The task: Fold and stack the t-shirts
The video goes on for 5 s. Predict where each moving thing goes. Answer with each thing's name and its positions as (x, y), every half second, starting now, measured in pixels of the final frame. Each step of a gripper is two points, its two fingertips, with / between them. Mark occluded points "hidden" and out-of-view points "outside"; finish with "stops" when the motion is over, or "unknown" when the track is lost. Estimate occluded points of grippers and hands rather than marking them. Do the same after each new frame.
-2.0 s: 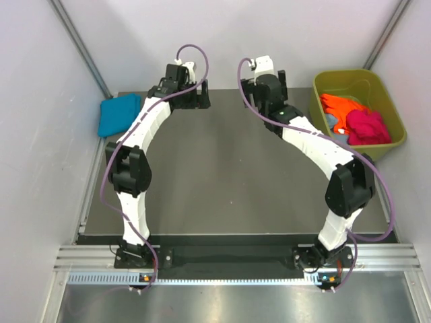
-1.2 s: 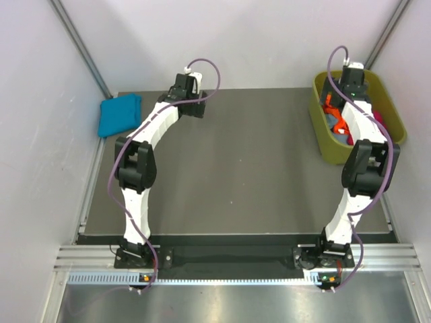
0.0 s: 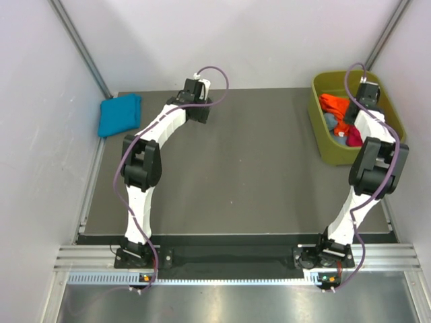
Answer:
red t-shirt: (366, 129) (352, 120) (334, 109) (302, 104) (237, 132) (221, 158) (243, 159) (245, 159) (248, 158) (245, 148) (240, 145)
robot's left gripper: (188, 114)/(203, 119) (185, 107)/(201, 113) (170, 106)/(189, 110) (139, 111)/(160, 110) (120, 121)/(141, 117) (140, 136)/(158, 134) (173, 157)/(187, 154) (189, 167)/(197, 164) (199, 174)/(203, 173) (197, 158)/(197, 158) (172, 109)/(172, 109)
robot's right gripper: (351, 122)/(352, 123) (353, 98)/(356, 99) (338, 61)/(338, 61) (291, 30)/(291, 30) (226, 38)/(226, 38) (265, 110)/(265, 110) (286, 114)/(286, 114) (294, 115)/(294, 115) (300, 115)/(300, 115) (303, 111)/(303, 111) (308, 86)/(308, 86)

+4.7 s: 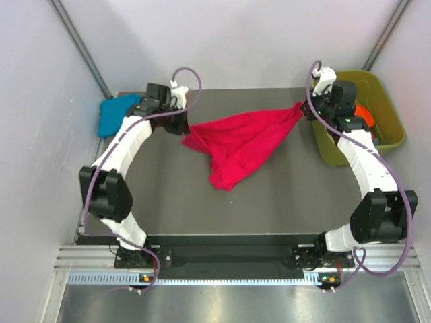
red t-shirt: (242, 142) (239, 146) (236, 151) (233, 152) stops
robot's left gripper: (190, 133)/(190, 133) (164, 106)/(164, 106) (173, 131)/(173, 131) (181, 133)/(181, 133) (169, 125)/(180, 129) (167, 130)/(178, 133) (165, 130)/(177, 133) (165, 128)/(177, 131) (165, 128)/(177, 131) (164, 128)/(176, 131) (160, 147)/(172, 148)
robot's right gripper: (303, 107)/(303, 107) (312, 82)/(312, 82) (296, 107)/(296, 107) (285, 110)/(285, 110) (283, 122)/(289, 122) (272, 156)/(276, 157) (270, 162)/(274, 162) (273, 162)/(278, 163) (272, 160)/(276, 160) (271, 160)/(271, 160) (268, 124)/(268, 124)

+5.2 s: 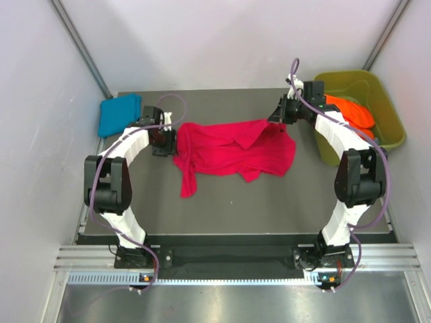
red t-shirt: (231, 149) (231, 149) (231, 149) (231, 149) (231, 149) (231, 149) (231, 149) (231, 149) (231, 149) (232, 147) (235, 141)
robot's left gripper: (168, 156)/(178, 155) (170, 164)/(178, 161) (174, 163)/(179, 161) (175, 164)/(179, 162) (176, 161)/(176, 161) (169, 165)/(175, 162) (173, 167)/(178, 164) (176, 162)/(176, 162) (176, 160)/(176, 160) (169, 132)/(169, 132) (140, 104)/(140, 104)
robot's right gripper: (268, 120)/(268, 120) (268, 122)/(268, 122) (268, 121)/(268, 121) (269, 121)/(269, 121) (269, 121)/(269, 121) (271, 121)/(271, 121) (272, 122)/(272, 122) (272, 122)/(272, 122) (272, 122)/(272, 122) (275, 115)/(275, 115) (325, 76)/(325, 76)

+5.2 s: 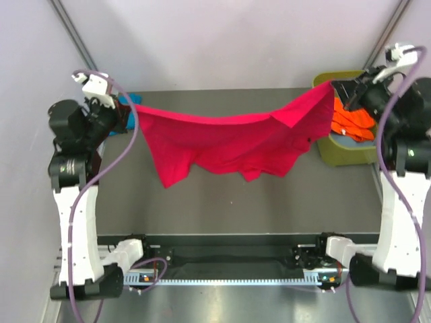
red t-shirt: (237, 138) (243, 165) (244, 174) (242, 177) (240, 179) (236, 162) (234, 154) (234, 156) (235, 159) (236, 165) (236, 167)
robot's left gripper: (131, 105)/(131, 105) (97, 107)/(97, 107) (87, 84)/(87, 84) (145, 119)/(145, 119) (160, 122)/(160, 122) (158, 113)/(158, 113) (157, 105)/(157, 105) (156, 105)/(156, 105) (155, 113)/(155, 113) (153, 114)/(153, 114) (154, 124)/(154, 124)
robot's right gripper: (335, 79)/(335, 79) (381, 117)/(381, 117) (415, 74)/(415, 74) (320, 90)/(320, 90) (279, 97)/(279, 97) (280, 90)/(280, 90) (279, 84)/(279, 84) (283, 85)/(283, 85) (285, 101)/(285, 101) (288, 103)/(288, 103) (289, 115)/(289, 115)

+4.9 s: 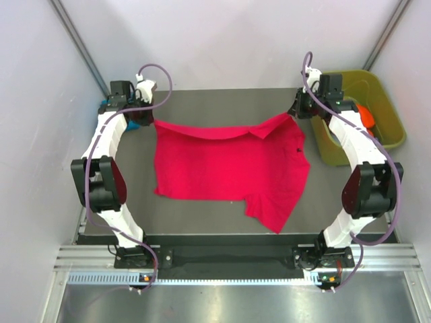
robot's left gripper: (154, 121)/(154, 121) (155, 132)/(155, 132) (157, 147)/(157, 147) (155, 153)/(157, 154) (163, 134)/(168, 135) (182, 145)/(185, 145) (183, 150)/(185, 150) stops
robot's right gripper: (288, 113)/(288, 113) (288, 120)/(288, 120) (286, 131)/(286, 131) (286, 138)/(286, 138) (285, 140)/(285, 140) (286, 141)/(286, 141) (287, 141)/(287, 141) (285, 147)/(285, 147) (275, 148)/(282, 147) (257, 155)/(259, 154) (256, 155)/(259, 153)

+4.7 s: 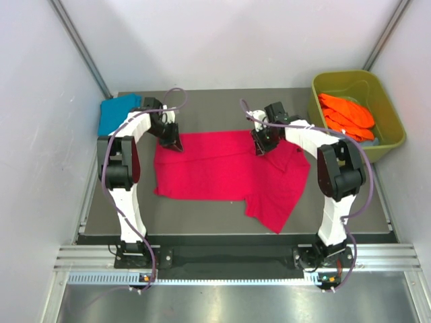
red t-shirt: (236, 170) (236, 170) (236, 170) (236, 170) (236, 170) (236, 170) (236, 170) (239, 165) (240, 161) stops
robot's left gripper: (181, 151)/(183, 151) (181, 151)/(182, 151) (181, 151)/(182, 151) (181, 151)/(182, 151) (181, 151)/(183, 150) (180, 150)/(182, 150) (176, 150)/(177, 150) (171, 142)/(173, 142) (166, 130)/(170, 131) (158, 135)/(166, 135) (161, 140)/(166, 140)
robot's right gripper: (257, 154)/(259, 153) (256, 156)/(259, 154) (259, 153)/(259, 153) (257, 153)/(257, 153) (249, 155)/(249, 155) (256, 149)/(262, 147) (275, 141)/(282, 141) (282, 127)/(289, 128) (280, 121)/(287, 122) stops

